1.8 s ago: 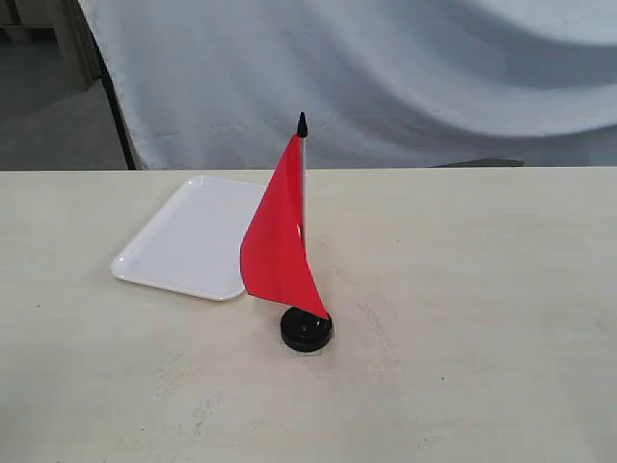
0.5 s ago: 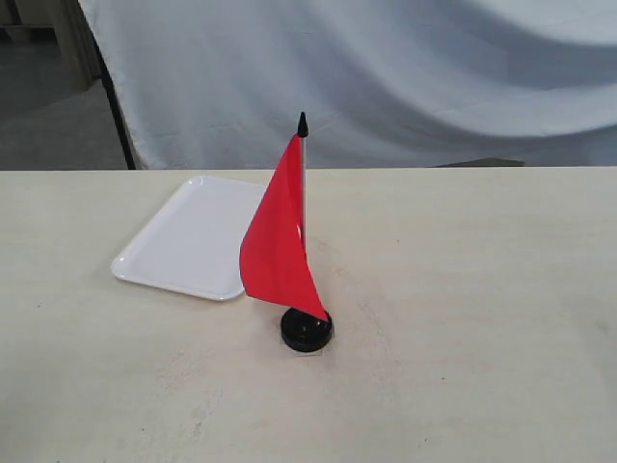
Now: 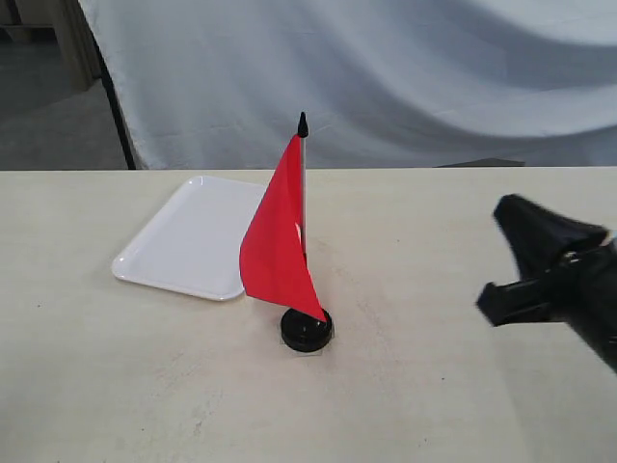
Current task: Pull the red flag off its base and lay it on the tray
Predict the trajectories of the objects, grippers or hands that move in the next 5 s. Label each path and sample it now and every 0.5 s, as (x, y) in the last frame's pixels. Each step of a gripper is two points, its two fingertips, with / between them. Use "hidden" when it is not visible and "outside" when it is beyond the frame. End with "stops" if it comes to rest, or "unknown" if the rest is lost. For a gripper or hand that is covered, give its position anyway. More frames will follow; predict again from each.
red flag on a pole: (281, 236) (281, 236) (279, 229) (277, 223) (277, 194) (280, 151) (282, 108) (259, 135) (264, 180) (266, 192) (265, 198)
robot's right gripper: (513, 195)/(513, 195) (369, 306)/(369, 306) (327, 335)/(358, 306) (315, 308)/(354, 270) (287, 310)/(321, 264) (288, 276)/(290, 273) (266, 167)/(269, 166) (204, 183)/(207, 184) (196, 231)/(199, 233) (193, 234)/(202, 238) (156, 229)/(197, 243)

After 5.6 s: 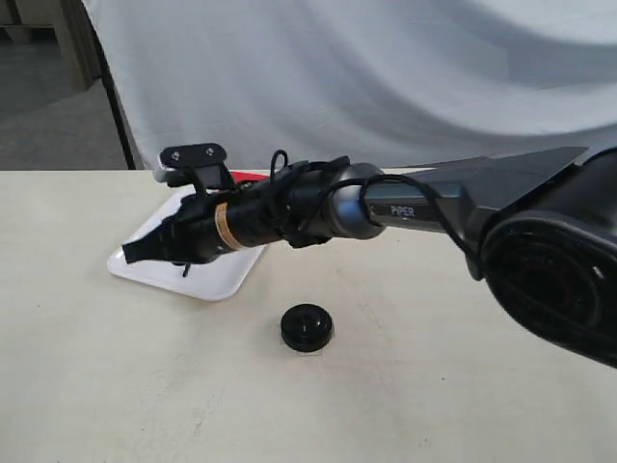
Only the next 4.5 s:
robot's right gripper: (154, 248)/(154, 248) (327, 180)/(327, 180) outside outside outside outside outside outside stops

